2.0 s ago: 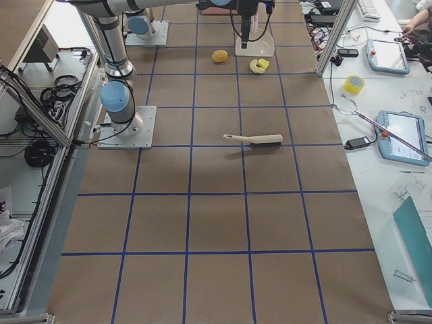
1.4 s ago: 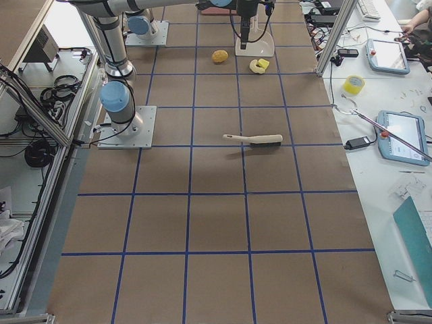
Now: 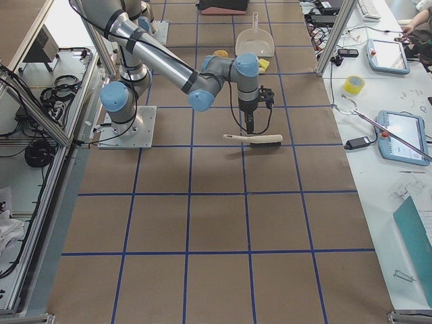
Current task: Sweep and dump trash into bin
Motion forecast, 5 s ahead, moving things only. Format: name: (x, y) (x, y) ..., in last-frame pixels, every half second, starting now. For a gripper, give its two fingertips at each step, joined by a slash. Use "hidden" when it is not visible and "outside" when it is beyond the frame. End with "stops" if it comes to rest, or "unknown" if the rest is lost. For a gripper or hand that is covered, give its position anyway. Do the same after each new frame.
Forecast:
cream hand brush with black bristles: (257, 140) (257, 140) (257, 140) (257, 140) (257, 139) (257, 139) (258, 137) (263, 124) (263, 103) (262, 87) (261, 74)
robot's left gripper: outside (243, 3)/(240, 12) (251, 9)/(241, 16) (260, 16)/(246, 19) (262, 23)/(248, 23) (260, 24)/(247, 24) (260, 25)/(250, 25) (259, 25)/(254, 26) stops
robot's right gripper: (248, 117)/(250, 133) (243, 127)/(245, 143) (236, 131)/(238, 146) (235, 133)/(237, 145) (235, 135)/(237, 145) (235, 138)/(236, 143) (236, 138)/(237, 142) (239, 122)/(239, 127) (240, 98)/(240, 102) (240, 80)/(240, 84) (242, 71)/(242, 75)

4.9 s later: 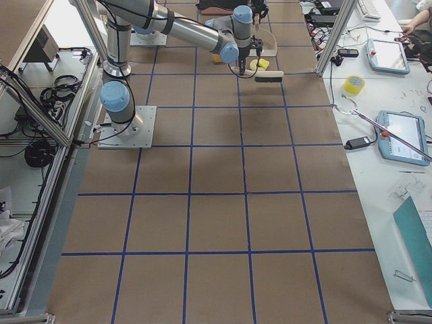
cream hand brush with black bristles: (261, 75) (260, 70) (259, 65) (258, 59) (256, 51) (255, 46) (255, 48) (251, 51) (239, 53) (227, 55) (217, 56)
beige dustpan: (257, 41) (257, 41) (257, 41) (257, 41) (257, 41) (257, 41) (257, 39) (253, 37) (241, 38) (228, 39) (218, 40)
yellow sponge piece: (263, 63) (263, 60) (263, 56) (262, 52) (262, 48) (261, 44) (261, 42) (257, 41) (245, 42) (232, 43) (223, 43)
pale curved peel piece: (256, 67) (255, 64) (254, 60) (253, 56) (251, 52) (250, 47) (249, 46) (245, 45) (232, 46) (220, 47) (210, 47)
robot's left gripper: (259, 25)/(254, 26) (259, 25)/(254, 26) (259, 25)/(254, 26) (259, 25)/(254, 26) (259, 25)/(254, 26) (259, 25)/(254, 26) (259, 25)/(254, 25) (257, 19)/(252, 19) (242, 16)/(237, 16) (226, 20)/(221, 20) (223, 25)/(218, 25)
robot's right gripper: (242, 72)/(242, 75) (243, 69)/(243, 73) (241, 64)/(240, 68) (240, 54)/(240, 57) (239, 43)/(238, 46) (237, 37)/(236, 40) (237, 41)/(236, 44) (232, 48)/(231, 51) (209, 54)/(208, 57) (200, 52)/(199, 55) (200, 51)/(199, 54)

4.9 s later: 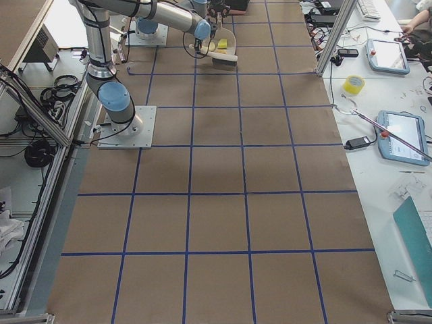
cream hand brush with black bristles: (217, 57) (218, 52) (218, 46) (222, 43) (230, 42) (251, 56) (262, 89) (269, 116) (268, 132) (266, 139) (263, 140)
orange-brown potato-like lump: (219, 54) (218, 46) (217, 38) (217, 33) (219, 32) hidden hidden hidden hidden hidden hidden
yellow sponge piece: (222, 44) (224, 42) (227, 40) (229, 37) (231, 35) hidden hidden hidden hidden hidden hidden
robot's left gripper: (223, 25)/(218, 25) (223, 25)/(218, 25) (225, 24)/(220, 24) (227, 21)/(222, 22) (228, 20)/(223, 21) (234, 10)/(229, 10) outside outside outside outside outside
robot's right gripper: (200, 51)/(199, 54) (201, 48)/(200, 51) (202, 40)/(200, 43) (202, 38)/(201, 41) (212, 36)/(211, 39) (229, 50)/(228, 54) (245, 80)/(244, 84) (245, 114)/(245, 119) (245, 133)/(245, 138) (242, 135)/(242, 140) (241, 136)/(241, 140)

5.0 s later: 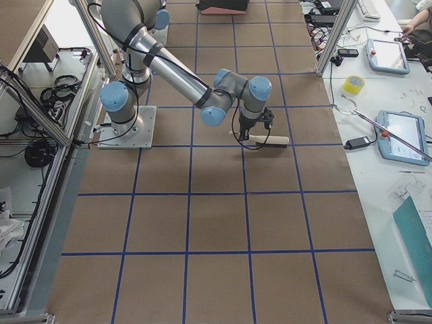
beige dustpan: hidden hidden hidden hidden (259, 11) (259, 19) (258, 33) (258, 36) stops
robot's left gripper: outside outside outside outside outside (262, 11)/(257, 11) (260, 21)/(256, 21) (260, 24)/(255, 24) (260, 25)/(255, 25) (260, 26)/(253, 26) (263, 16)/(251, 17)
robot's right gripper: (241, 136)/(241, 140) (241, 135)/(241, 140) (240, 135)/(239, 139) (239, 134)/(239, 140) (239, 132)/(239, 142) (241, 128)/(242, 140) (251, 106)/(252, 121) (253, 71)/(256, 86) (248, 52)/(251, 66) (240, 46)/(243, 59) (237, 45)/(241, 58)

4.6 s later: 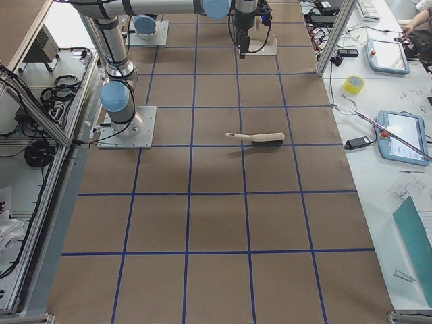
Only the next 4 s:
robot's left gripper: (261, 25)/(252, 26) (262, 12)/(250, 13) outside outside outside outside outside outside outside

